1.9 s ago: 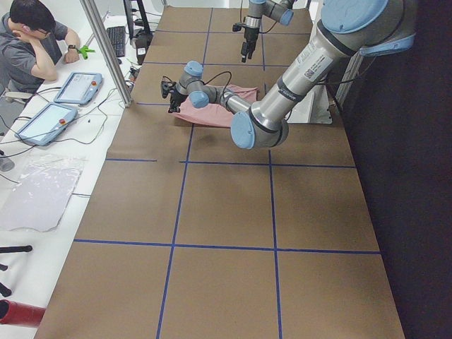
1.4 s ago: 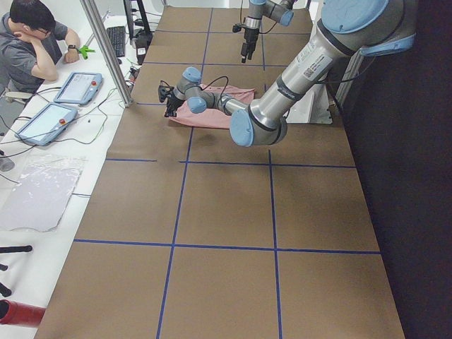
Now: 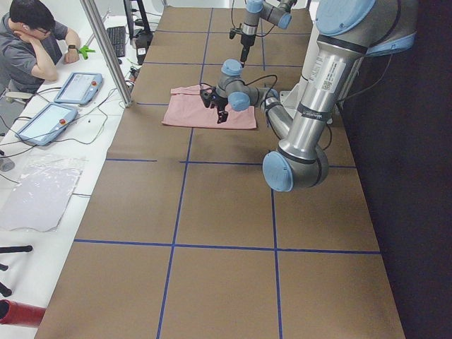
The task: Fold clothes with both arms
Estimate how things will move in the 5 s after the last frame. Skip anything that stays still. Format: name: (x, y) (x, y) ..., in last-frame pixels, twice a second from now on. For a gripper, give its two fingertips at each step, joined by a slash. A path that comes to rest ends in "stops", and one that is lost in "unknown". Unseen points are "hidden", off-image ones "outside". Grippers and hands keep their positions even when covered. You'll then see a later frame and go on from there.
robot's left gripper: (218, 123)/(212, 109) (251, 130)/(242, 118) (261, 132)/(251, 121) (261, 132)/(252, 122) (260, 132)/(252, 123) (257, 129)/(251, 123) (253, 127)/(252, 125) (250, 124)/(250, 124) stops
robot's right gripper: (241, 68)/(244, 61) (237, 68)/(239, 60) (235, 67)/(237, 59) (235, 67)/(237, 59) (235, 67)/(237, 59) (235, 67)/(237, 59) (235, 67)/(237, 59) (235, 67)/(237, 59) (242, 74)/(246, 66) (241, 87)/(247, 80) (239, 93)/(246, 85)

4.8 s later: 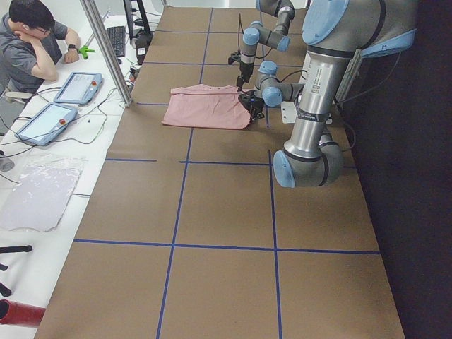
pink shirt: (208, 107) (208, 107) (208, 107) (208, 107) (208, 107) (209, 106) (213, 106) (222, 105) (229, 105) (231, 106) (226, 106)
robot's left gripper: (251, 122)/(251, 122) (251, 122)/(251, 122) (251, 122)/(250, 122) (250, 122)/(250, 122) (250, 122)/(250, 122) (250, 122)/(250, 122) (251, 120)/(251, 120) (262, 115)/(262, 115) (272, 107)/(271, 107) (269, 103)/(269, 103) (251, 104)/(251, 104)
robot's right gripper: (239, 91)/(246, 83) (240, 94)/(247, 86) (243, 97)/(250, 88) (245, 98)/(251, 90) (246, 97)/(250, 92) (247, 94)/(248, 94) (246, 93)/(247, 92) (251, 87)/(252, 87) (265, 83)/(265, 83) (256, 82)/(257, 82) (246, 81)/(246, 81)

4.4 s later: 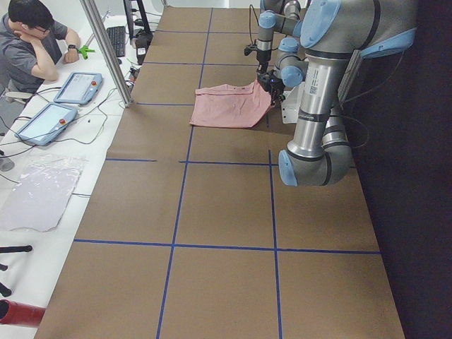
pink shirt: (232, 106) (227, 106) (223, 106) (216, 105) (203, 101) stops
robot's left gripper: (272, 104)/(271, 104) (255, 102)/(255, 102) (244, 104)/(243, 104) (228, 104)/(228, 103) (194, 113)/(191, 107) (186, 116)/(179, 102) (188, 114)/(182, 100) (180, 120)/(179, 104) (174, 145)/(180, 128) (176, 193)/(190, 175) (185, 230)/(196, 209)
robot's right gripper: (260, 83)/(260, 83) (248, 81)/(248, 81) (240, 83)/(240, 82) (221, 81)/(221, 81) (191, 85)/(192, 85) (172, 82)/(178, 79) (167, 68)/(174, 63) (187, 36)/(189, 27) (212, 11)/(210, 4) (223, 6)/(221, 1) (228, 8)/(226, 3)

